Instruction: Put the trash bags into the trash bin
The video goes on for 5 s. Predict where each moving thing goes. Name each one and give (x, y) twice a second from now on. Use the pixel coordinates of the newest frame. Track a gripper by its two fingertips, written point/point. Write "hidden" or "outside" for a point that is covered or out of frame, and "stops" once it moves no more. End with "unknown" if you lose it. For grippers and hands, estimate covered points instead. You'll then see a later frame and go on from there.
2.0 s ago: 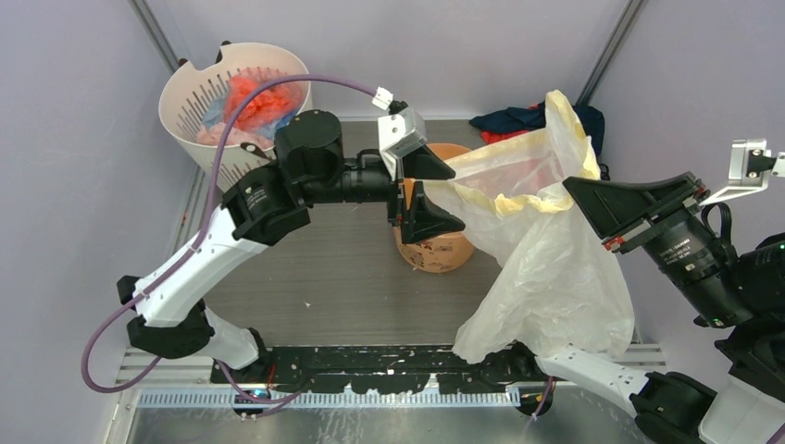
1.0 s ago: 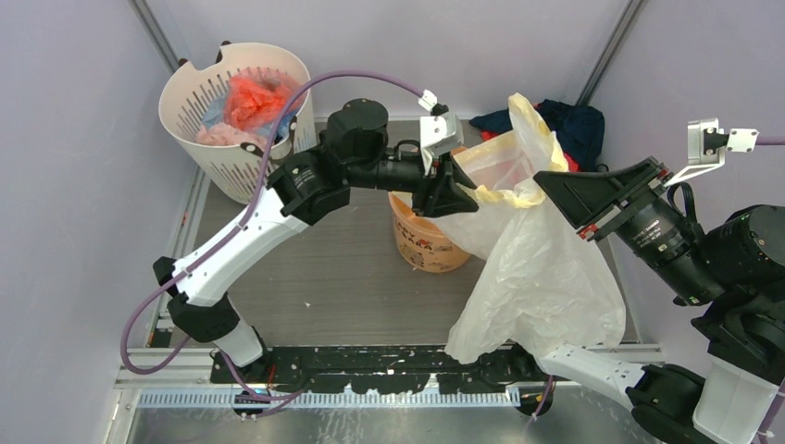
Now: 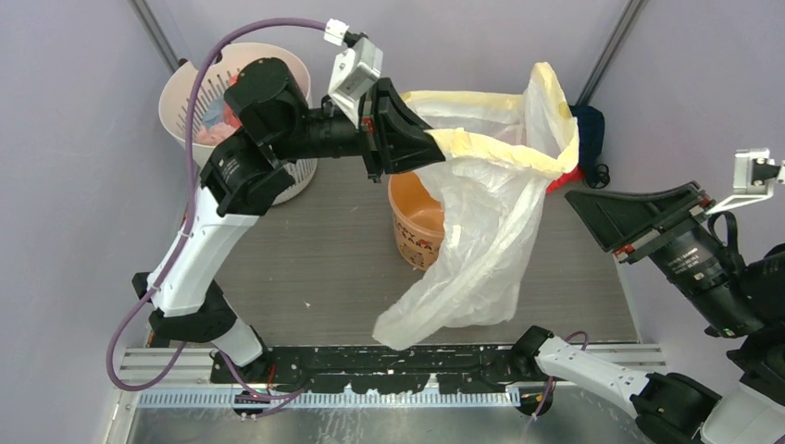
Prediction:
white trash bag with yellow rim: (486, 199) (453, 228) (450, 216) (459, 170) (454, 162) (437, 164) (435, 170) (429, 162) (445, 148) (448, 136) (444, 125)
robot's left gripper: (458, 149)/(458, 151) (461, 136)/(461, 138) (453, 99)/(453, 101) (427, 29)/(427, 31) (429, 10)/(430, 12) (423, 2)/(424, 4) (436, 5)/(436, 7) (438, 4)/(438, 6) (441, 7)/(441, 9) (418, 29)/(418, 30) (430, 74)/(430, 76)
robot's right gripper: (562, 185)/(569, 184) (584, 199)/(600, 196) (573, 214)/(595, 206) (490, 253)/(515, 239) (467, 275)/(486, 254) (446, 255)/(465, 236) (439, 265)/(449, 241) (428, 236)/(433, 232) (439, 215)/(439, 215) (451, 160)/(451, 160) (479, 131)/(479, 131)

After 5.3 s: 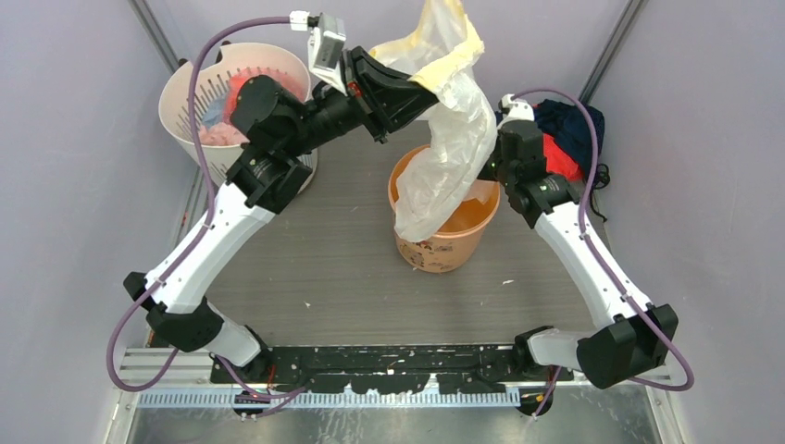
white trash bag with yellow rim: (442, 118) (442, 137) (443, 134) (445, 131) (447, 130) (442, 139) (439, 156) (438, 170) (439, 179) stops
orange trash bin: (443, 209) (443, 209) (443, 209) (443, 209) (443, 209) (443, 209) (451, 213) (456, 217) stops
robot's left gripper: (445, 86)/(445, 88) (443, 88)/(444, 88) (448, 61)/(449, 62) (452, 63)/(452, 63) (456, 65)/(457, 66) (458, 98)/(458, 99) (443, 124)/(443, 125) (446, 149)/(446, 150) (446, 160)/(446, 161) stops
robot's right gripper: (471, 158)/(471, 158) (475, 168)/(501, 171) (462, 211)/(482, 207) (442, 197)/(459, 195) (460, 177)/(466, 178) (456, 188)/(461, 189) (450, 210)/(472, 212) (463, 186)/(485, 187) (461, 173)/(482, 176) (459, 183)/(471, 185) (456, 198)/(465, 200)

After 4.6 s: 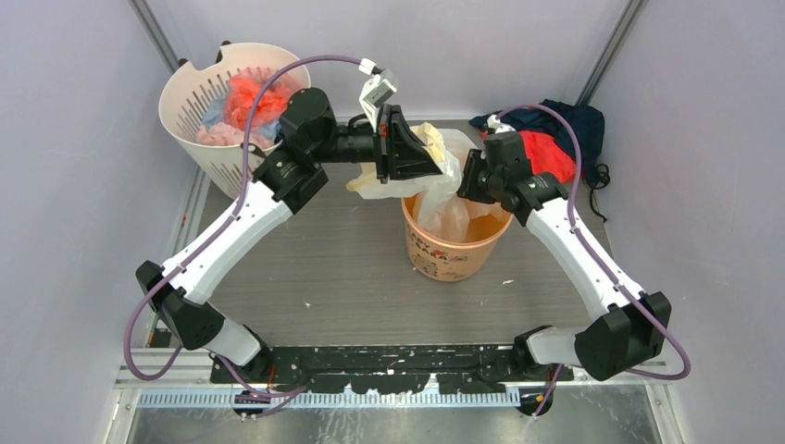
robot's left gripper: (446, 166)/(446, 166) (449, 168)/(449, 169) (448, 175)/(448, 176) (447, 183)/(447, 184) (447, 184)/(447, 185) (447, 184)/(446, 184) (462, 169)/(462, 169) (471, 179)/(471, 180) (467, 190)/(467, 191) (465, 202)/(465, 202) (462, 223)/(462, 223)
robot's right gripper: (457, 189)/(468, 191) (460, 193)/(473, 196) (480, 158)/(494, 161) (477, 144)/(493, 149) (466, 153)/(469, 154) (471, 180)/(471, 180) (472, 202)/(472, 202) (469, 204)/(487, 208) (494, 179)/(520, 186) (504, 185)/(531, 193) (516, 184)/(544, 192)

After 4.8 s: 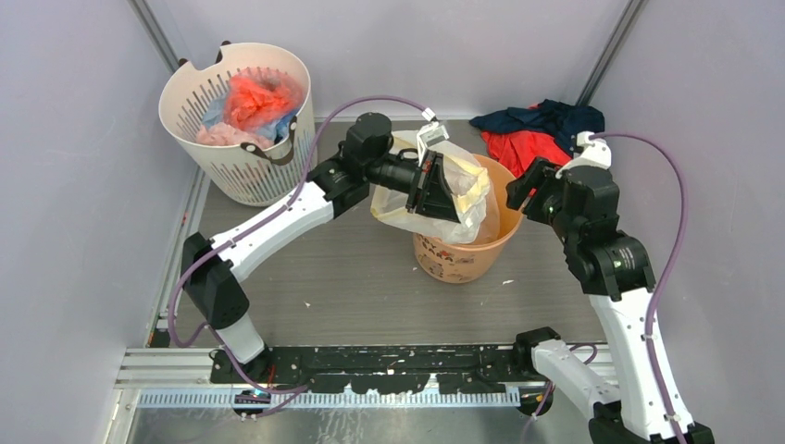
robot's left gripper: (464, 218)/(464, 218) (462, 225)/(462, 226) (455, 231)/(455, 231) (445, 236)/(445, 237) (453, 230)/(453, 231) (461, 234)/(461, 234) (458, 236)/(458, 237) (459, 239)/(459, 239) (452, 243)/(452, 244) stops
robot's right gripper: (511, 185)/(538, 193) (548, 171)/(580, 181) (525, 135)/(555, 137) (474, 142)/(500, 144) (459, 148)/(481, 145) (456, 158)/(481, 152) (453, 169)/(473, 164) (459, 173)/(459, 173) (494, 162)/(494, 162) (527, 141)/(562, 139) (524, 144)/(560, 135)

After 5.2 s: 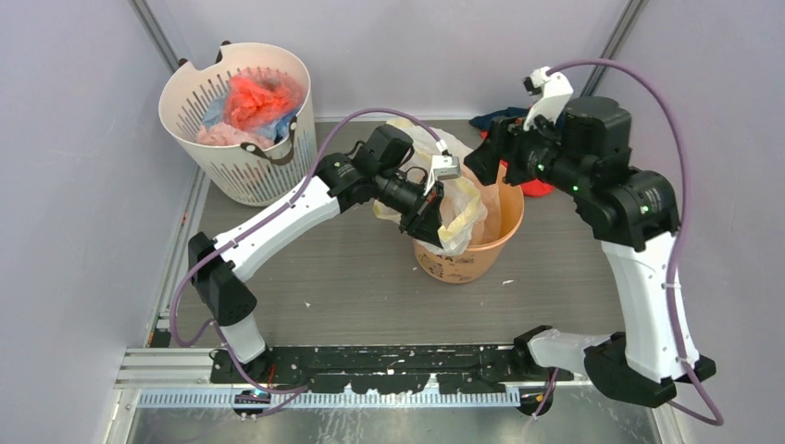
white trash bag with yellow rim: (439, 186) (442, 186) (439, 186) (436, 186) (435, 186) (438, 184) (448, 179) (461, 177) (470, 181) (479, 192) (482, 195)
robot's left gripper: (448, 245)/(448, 246) (446, 246)/(446, 247) (445, 244)/(445, 244) (441, 246)/(441, 247) (440, 247)/(440, 248) (440, 247)/(440, 248) (442, 228)/(442, 229) (448, 202)/(449, 202) (439, 218)/(440, 219) (437, 247)/(437, 247) (432, 243)/(432, 244)
robot's right gripper: (468, 159)/(498, 152) (563, 126)/(605, 122) (461, 150)/(494, 147) (448, 173)/(478, 167) (435, 182)/(461, 175) (457, 173)/(461, 172) (519, 170)/(519, 170) (538, 198)/(538, 198) (533, 214)/(533, 214) (529, 236)/(529, 236) (524, 240)/(524, 240)

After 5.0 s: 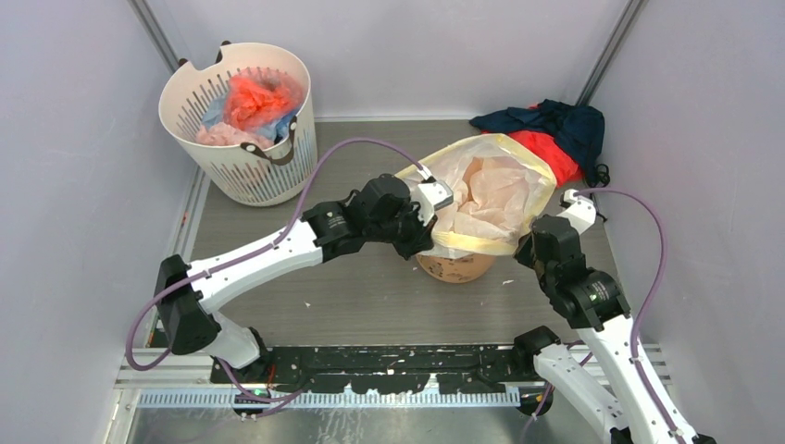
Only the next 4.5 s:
white trash bag with yellow rim: (482, 195) (475, 188) (472, 182) (475, 187) (478, 191) (478, 188) (476, 186) stops
robot's left gripper: (431, 243)/(432, 244) (425, 235)/(426, 236) (417, 224)/(418, 224) (418, 229)/(419, 230) (414, 218)/(420, 222) (410, 200)/(418, 205) (409, 200)/(414, 203) (365, 184)/(386, 194) (358, 185)/(380, 187) (368, 189)/(388, 191)

